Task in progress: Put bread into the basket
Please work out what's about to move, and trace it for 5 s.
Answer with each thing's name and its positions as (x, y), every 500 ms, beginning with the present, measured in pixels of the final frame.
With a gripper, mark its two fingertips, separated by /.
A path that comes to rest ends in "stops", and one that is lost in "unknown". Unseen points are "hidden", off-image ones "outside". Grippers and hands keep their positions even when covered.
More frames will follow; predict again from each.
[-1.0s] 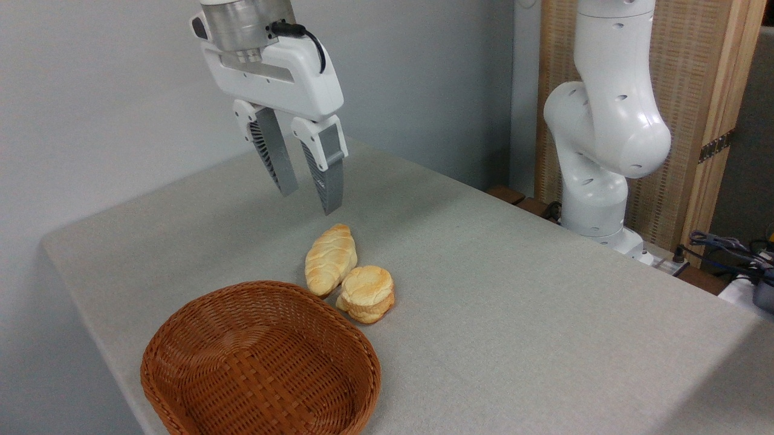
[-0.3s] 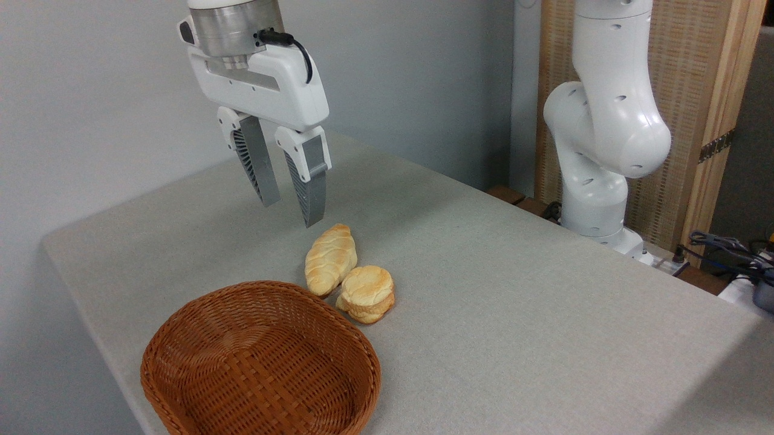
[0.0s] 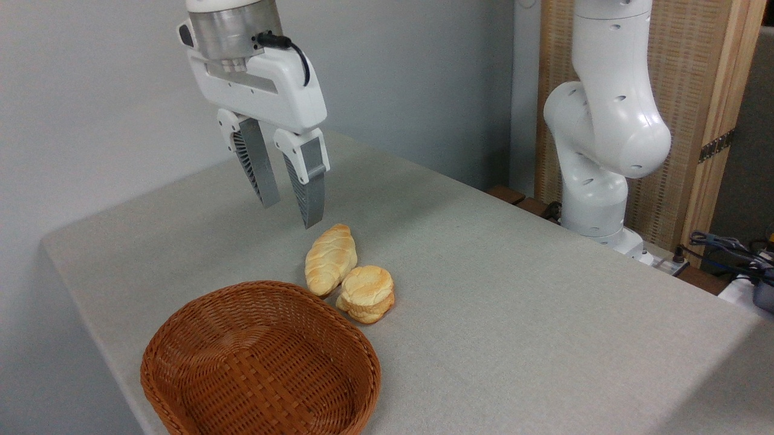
round knotted bread roll: (366, 294) (366, 294) (366, 294) (366, 294) (367, 294) (368, 295) (368, 296) (351, 290) (308, 273) (271, 290) (246, 332)
robot gripper: (271, 205)/(311, 227) (282, 230)/(318, 251) (337, 249)/(366, 274) (343, 268)/(369, 296) (349, 277)/(374, 306) (354, 282)/(376, 310) (358, 285)/(374, 308) (342, 277)/(356, 296) (301, 256)/(316, 275) (265, 269)/(280, 290) (249, 284)/(269, 310)

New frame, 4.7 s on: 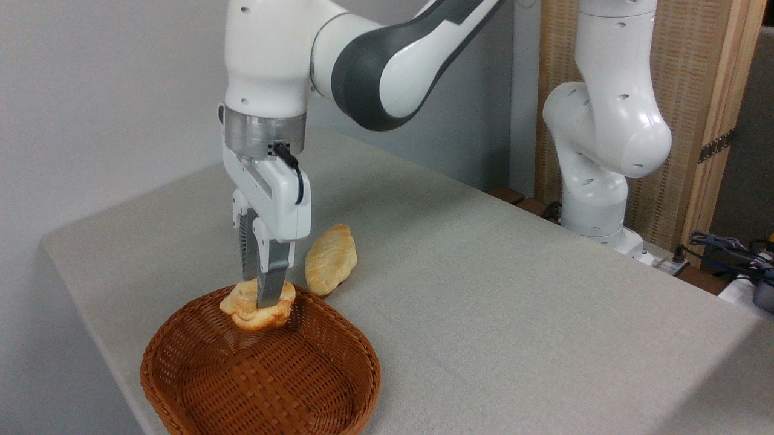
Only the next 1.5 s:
round knotted bread roll: (258, 304) (238, 351) (220, 382) (209, 394)
robot gripper: (252, 283)/(267, 304) (248, 284)/(271, 314) (253, 264)/(285, 294) (259, 243)/(299, 271)

